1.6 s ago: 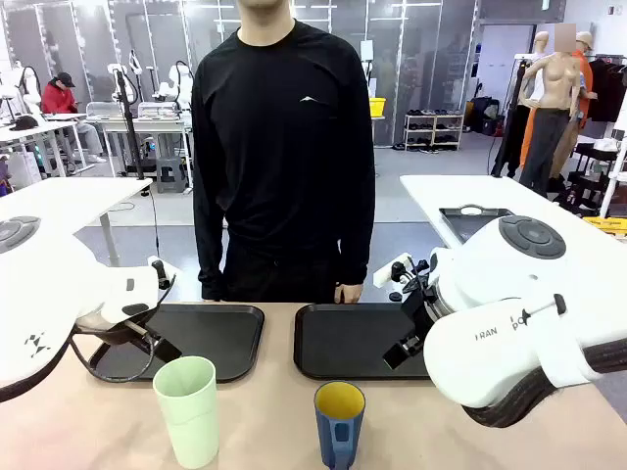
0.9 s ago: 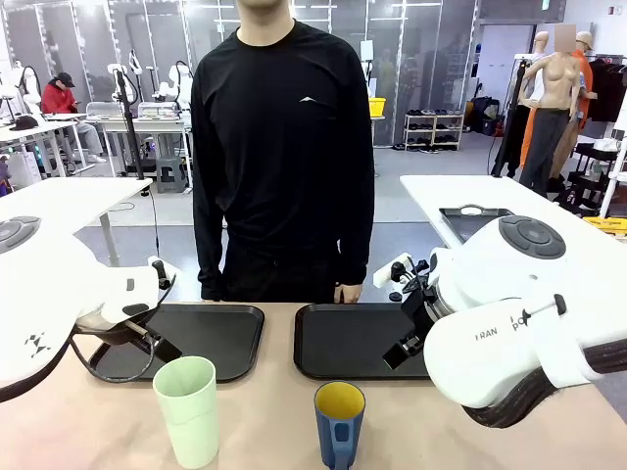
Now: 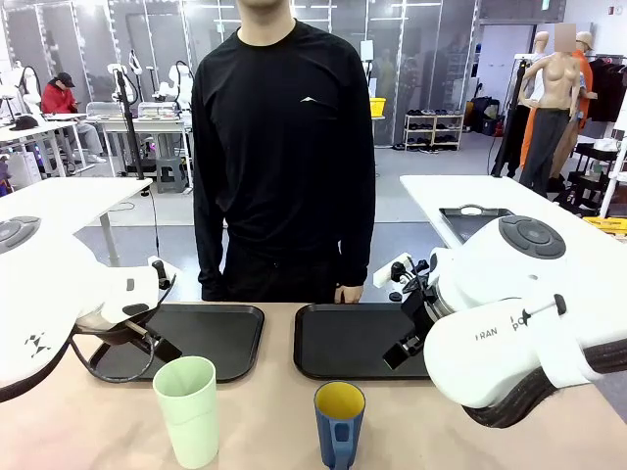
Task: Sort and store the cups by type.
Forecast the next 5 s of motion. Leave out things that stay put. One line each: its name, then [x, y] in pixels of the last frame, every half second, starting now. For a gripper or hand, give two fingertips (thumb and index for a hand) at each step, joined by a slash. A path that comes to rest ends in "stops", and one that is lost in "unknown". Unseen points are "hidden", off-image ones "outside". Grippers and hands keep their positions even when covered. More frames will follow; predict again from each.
robot's left gripper: [176, 360]/[145, 339] [176, 360]/[145, 339] [180, 337]/[149, 316] [164, 280]/[133, 257] [158, 267]/[124, 244] [156, 274]/[122, 251] [131, 297]/[99, 277] [110, 344]/[77, 327] [102, 353]/[68, 339] stops
robot's right gripper: [425, 336]/[392, 361] [425, 336]/[392, 361] [422, 314]/[389, 342] [432, 239]/[397, 270] [443, 216]/[401, 246] [446, 231]/[405, 259] [475, 261]/[435, 283] [499, 311]/[460, 326] [498, 326]/[459, 339] stops

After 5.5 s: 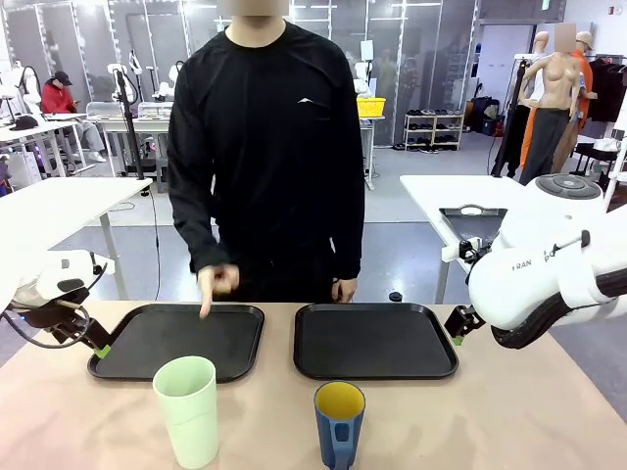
hand on the left: [233, 286]/[203, 316] [226, 288]/[197, 323] [224, 290]/[196, 328] [229, 292]/[198, 330] [231, 292]/[199, 331] [232, 291]/[199, 328] [231, 290]/[199, 327] [229, 290]/[196, 327] [229, 290]/[197, 328] [231, 292]/[199, 329] [233, 291]/[202, 328]
hand on the right: [334, 298]/[342, 303] [335, 291]/[339, 298] [337, 291]/[341, 298] [341, 299]/[349, 304] [343, 302]/[352, 306] stops
robot's left gripper: [103, 353]/[69, 339] [103, 353]/[69, 339] [103, 353]/[69, 339] [103, 353]/[69, 339] [107, 358]/[79, 338] [80, 374]/[65, 348] [40, 389]/[34, 360] [33, 402]/[33, 370] [38, 402]/[40, 371] [43, 419]/[58, 382] [69, 409]/[81, 372]

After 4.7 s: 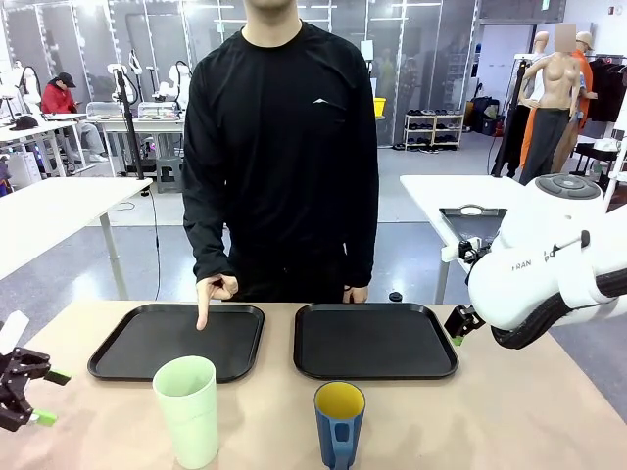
hand on the left: [231, 292]/[200, 329] [234, 291]/[203, 328] [236, 290]/[206, 327] [236, 289]/[206, 326] [236, 289]/[206, 326] [237, 290]/[208, 327] stops
robot's left gripper: [52, 421]/[67, 382] [70, 408]/[85, 371] [69, 398]/[89, 362] [69, 397]/[91, 361] [70, 399]/[92, 362] [88, 398]/[115, 356] [123, 412]/[146, 371] [123, 409]/[145, 369] [143, 417]/[167, 377] [158, 430]/[185, 390] [171, 426]/[197, 387]

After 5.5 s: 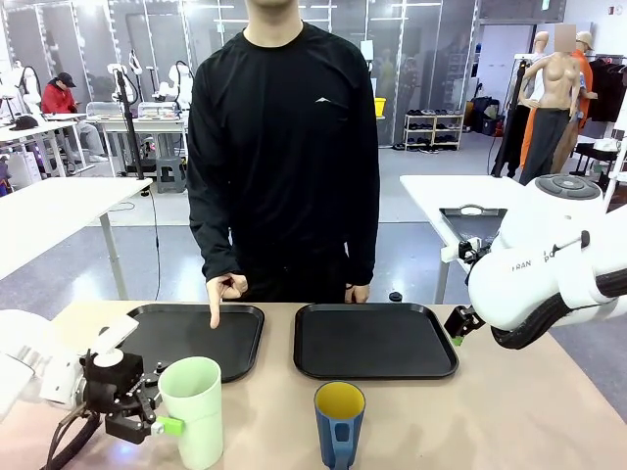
light green cup: [193, 411] [195, 417] [196, 418] [201, 416] [200, 415] [161, 368] [150, 368] [138, 368] stops
hand on the left: [241, 290]/[214, 327] [240, 289]/[213, 327] [240, 289]/[213, 326] [239, 290]/[211, 328] [224, 266]/[218, 274] [218, 299]/[216, 306] [217, 301]/[215, 309] [216, 303]/[214, 311] [214, 304]/[212, 311] [213, 304]/[211, 311] [206, 301]/[204, 309]
hand on the right: [348, 302]/[357, 306] [347, 302]/[356, 306] [346, 302]/[355, 306] [346, 302]/[355, 306] [346, 302]/[355, 306] [340, 304]/[349, 310] [340, 303]/[348, 309] [339, 303]/[348, 309] [335, 211]/[346, 229] [331, 96]/[344, 129] [329, 270]/[354, 309]
robot's left gripper: [183, 427]/[209, 388] [190, 436]/[217, 396] [193, 440]/[222, 401] [207, 433]/[227, 406] [200, 436]/[226, 400] [161, 388]/[188, 352] [136, 384]/[164, 347] stops

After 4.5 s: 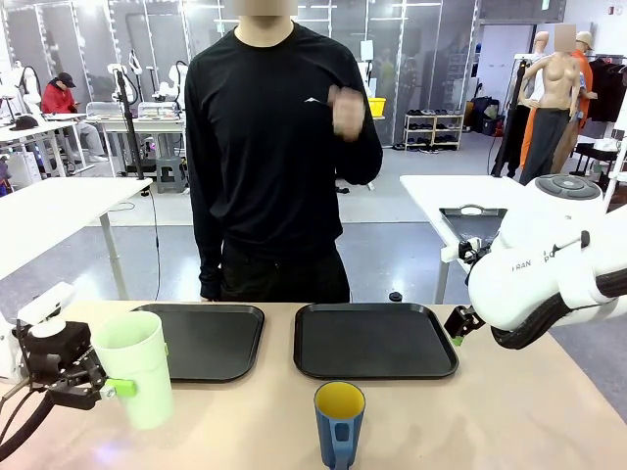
light green cup: [136, 368] [136, 368] [136, 368] [136, 368] [146, 360] [192, 337] [249, 316] [293, 302] [314, 298] [330, 303] [337, 301]
hand on the right: [331, 96]/[344, 129] [329, 270]/[354, 309] [324, 263]/[351, 298] [320, 262]/[347, 296] [322, 267]/[346, 303] [321, 267]/[344, 305] [321, 268]/[344, 306] [323, 268]/[346, 306] [329, 265]/[353, 302] [336, 261]/[362, 296] [337, 261]/[362, 295]
robot's left gripper: [137, 386]/[164, 349] [137, 386]/[164, 349] [137, 386]/[164, 349] [137, 386]/[164, 349] [140, 383]/[167, 347] [193, 347]/[213, 316] [255, 333]/[270, 305] [299, 312]/[306, 286] [324, 308]/[330, 283] [333, 313]/[338, 288] [334, 314]/[339, 289]

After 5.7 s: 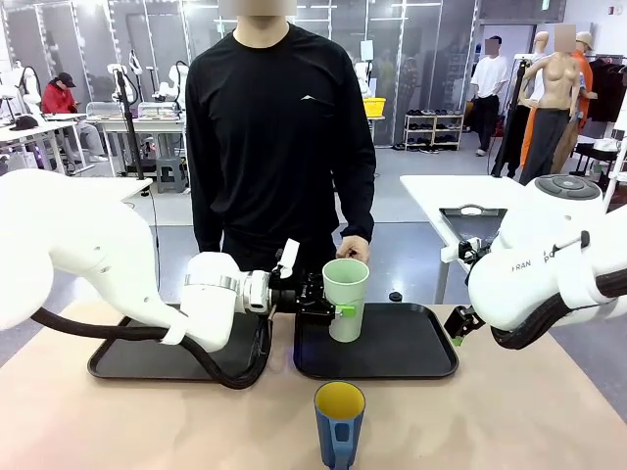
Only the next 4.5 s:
light green cup: [346, 298] [350, 301] [348, 303] [346, 306] [345, 308] [344, 308] stops
hand on the right: [338, 260]/[362, 294] [339, 260]/[362, 295] [339, 261]/[362, 296] [339, 262]/[362, 297] [339, 263]/[362, 299] [340, 263]/[364, 299] [342, 269]/[358, 286] [348, 289]/[357, 296] outside outside
robot's left gripper: [352, 307]/[352, 284] [356, 309]/[355, 287] [353, 313]/[352, 291] [352, 315]/[350, 295] [350, 317]/[348, 295] [347, 316]/[346, 295] [337, 312]/[336, 291] [322, 313]/[321, 293] [305, 312]/[304, 291] [303, 312]/[302, 291]

